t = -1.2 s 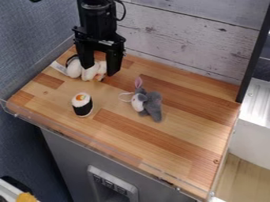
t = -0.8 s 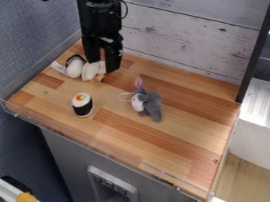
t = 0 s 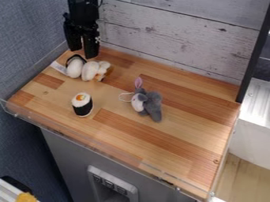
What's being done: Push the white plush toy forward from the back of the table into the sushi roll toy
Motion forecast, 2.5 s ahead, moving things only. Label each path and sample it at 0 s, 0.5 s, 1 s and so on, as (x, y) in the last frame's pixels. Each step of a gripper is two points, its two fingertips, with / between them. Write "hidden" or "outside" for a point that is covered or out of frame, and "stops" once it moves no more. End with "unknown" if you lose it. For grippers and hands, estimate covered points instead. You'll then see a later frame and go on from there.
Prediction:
white plush toy: (95, 71) (95, 82) (94, 92) stops
sushi roll toy: (82, 105) (82, 105) (90, 112) (99, 117) (99, 116) (99, 115)
black and white plush with tag: (75, 67) (73, 71) (72, 76) stops
black robot gripper: (75, 50)/(91, 58) (76, 62)/(92, 69) (77, 67)/(90, 73) (78, 68)/(89, 73) (79, 68)/(87, 72) (80, 69)/(86, 72)

